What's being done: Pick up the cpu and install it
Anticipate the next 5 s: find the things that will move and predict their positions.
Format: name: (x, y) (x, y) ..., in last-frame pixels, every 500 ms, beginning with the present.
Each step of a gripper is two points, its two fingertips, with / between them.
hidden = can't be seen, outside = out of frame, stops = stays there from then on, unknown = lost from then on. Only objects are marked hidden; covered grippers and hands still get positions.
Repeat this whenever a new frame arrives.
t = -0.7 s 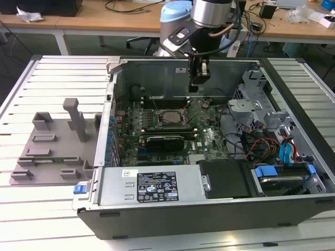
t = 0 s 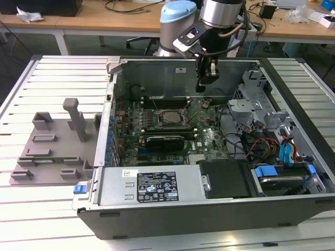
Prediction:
gripper: (199, 92)/(199, 92) (201, 92)/(201, 92) (205, 92)/(205, 92) (210, 92)/(210, 92) (215, 92)/(215, 92) (221, 92)/(221, 92) (221, 93)/(221, 93) (215, 95)/(215, 95) (213, 99)/(213, 98) (212, 101)/(212, 101) (212, 102)/(212, 102)

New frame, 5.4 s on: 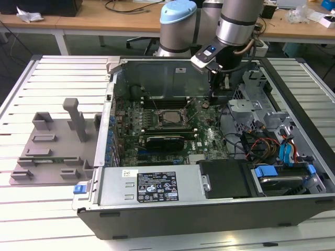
metal CPU socket retention plate: (192, 110) (192, 110) (192, 110) (191, 110) (190, 110) (188, 110) (187, 110) (185, 110) (184, 110) (175, 116) (172, 117)
gripper: (212, 102)/(212, 102) (208, 103)/(208, 102) (202, 103)/(202, 103) (199, 104)/(199, 103) (197, 104)/(197, 104) (196, 104)/(196, 104) (194, 104)/(194, 104) (192, 104)/(192, 104) (190, 104)/(190, 104) (188, 104)/(188, 104) (186, 104)/(186, 104)

